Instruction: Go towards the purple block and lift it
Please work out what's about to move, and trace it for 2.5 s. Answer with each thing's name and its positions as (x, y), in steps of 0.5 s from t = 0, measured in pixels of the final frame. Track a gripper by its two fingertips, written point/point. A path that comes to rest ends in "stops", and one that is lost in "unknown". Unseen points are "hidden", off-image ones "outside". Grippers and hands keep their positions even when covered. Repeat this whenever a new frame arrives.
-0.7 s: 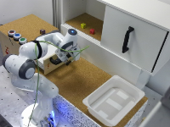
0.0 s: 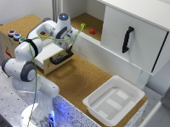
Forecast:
gripper: (71, 40)/(63, 35) (61, 32)/(52, 28) (53, 30)/(45, 26) (50, 29)/(42, 26) (49, 29)/(40, 26) (48, 29)/(39, 27)

